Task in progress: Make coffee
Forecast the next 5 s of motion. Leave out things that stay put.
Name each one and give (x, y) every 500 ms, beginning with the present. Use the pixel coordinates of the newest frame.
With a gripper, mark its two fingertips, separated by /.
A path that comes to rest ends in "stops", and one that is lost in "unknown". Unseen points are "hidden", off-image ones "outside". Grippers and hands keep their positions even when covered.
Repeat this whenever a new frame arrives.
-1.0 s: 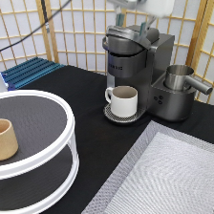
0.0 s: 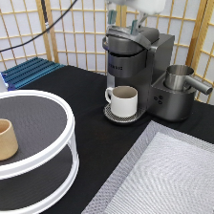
silver coffee machine lid handle: (127, 38) (126, 51) (127, 48) stops
gripper: outside outside/(130, 5) outside outside outside outside outside outside outside outside outside

